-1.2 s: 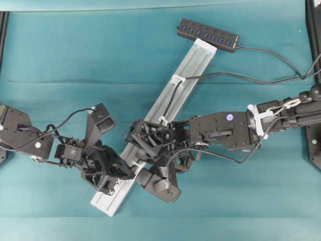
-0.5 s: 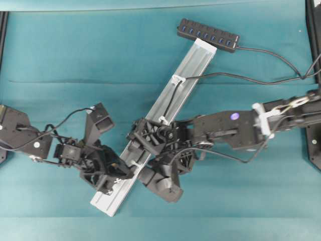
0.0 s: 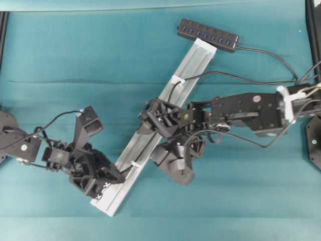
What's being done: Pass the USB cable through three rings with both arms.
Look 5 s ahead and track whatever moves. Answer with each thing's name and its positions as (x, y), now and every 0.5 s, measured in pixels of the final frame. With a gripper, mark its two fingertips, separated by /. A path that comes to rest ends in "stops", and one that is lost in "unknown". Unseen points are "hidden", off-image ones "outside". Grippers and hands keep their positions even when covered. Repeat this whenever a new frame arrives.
black USB cable: (222, 73) (211, 73) (210, 73) (209, 72) stops
robot's left gripper: (124, 177)/(125, 179) (109, 192)/(110, 194) (108, 191)/(109, 194) (107, 183)/(113, 200) (108, 176)/(111, 197) (87, 123)/(84, 152) (63, 76)/(61, 110) (54, 55)/(53, 92) (50, 53)/(49, 91) stops
robot's right gripper: (159, 148)/(135, 128) (163, 135)/(142, 112) (164, 135)/(142, 112) (164, 138)/(142, 115) (162, 141)/(143, 113) (150, 125)/(140, 87) (149, 88)/(154, 45) (196, 81)/(202, 35) (240, 81)/(245, 37) (245, 85)/(249, 43) (258, 86)/(261, 44)

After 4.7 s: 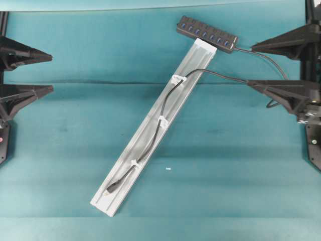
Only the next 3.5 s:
robot's right gripper: (251, 86)/(254, 44) (258, 88)/(260, 46) (257, 89)/(260, 47) (259, 87)/(262, 46) (259, 87)/(263, 47) (265, 84)/(269, 45) (268, 81)/(273, 42) unknown

